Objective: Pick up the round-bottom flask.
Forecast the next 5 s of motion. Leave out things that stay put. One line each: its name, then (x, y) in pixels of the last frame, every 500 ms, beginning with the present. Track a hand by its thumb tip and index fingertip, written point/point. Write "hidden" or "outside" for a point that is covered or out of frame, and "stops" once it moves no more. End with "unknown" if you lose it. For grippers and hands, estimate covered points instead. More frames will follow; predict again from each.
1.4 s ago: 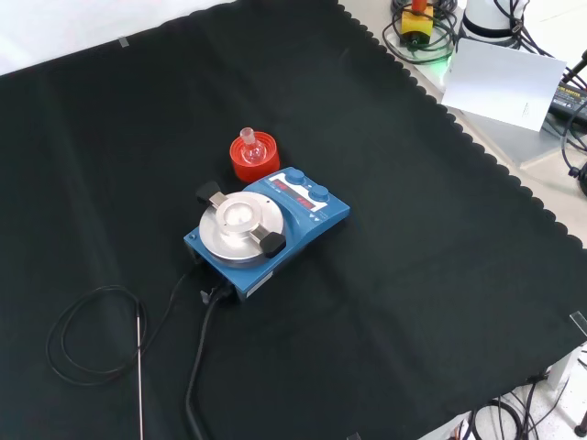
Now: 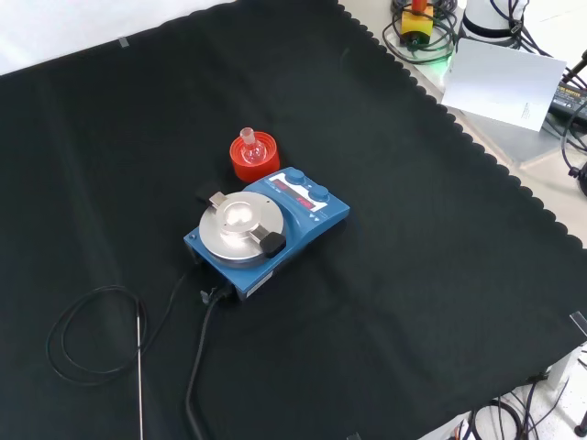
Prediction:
white robot hand: outside outside (266, 19)/(218, 13) (259, 57)/(211, 53) (249, 60)/(200, 52) (254, 84)/(204, 79) (257, 105)/(209, 101) (264, 122)/(218, 121) (266, 129)/(217, 129) (264, 133)/(215, 132) (262, 136)/(215, 134)

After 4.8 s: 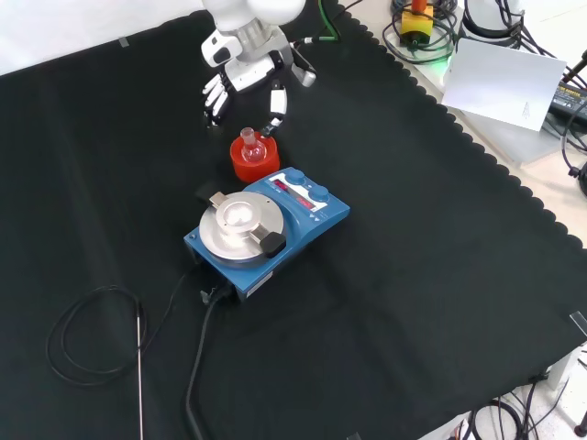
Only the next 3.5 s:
glass round-bottom flask: (252, 148) (252, 148) (252, 148) (252, 148) (252, 148) (252, 146) (250, 141) (249, 136)
white robot hand: (262, 136)/(214, 134) (262, 138)/(218, 135) (261, 140)/(221, 137) (261, 142)/(225, 138) (262, 143)/(227, 138) (263, 141)/(228, 136) (263, 136)/(230, 129) (264, 130)/(233, 122)

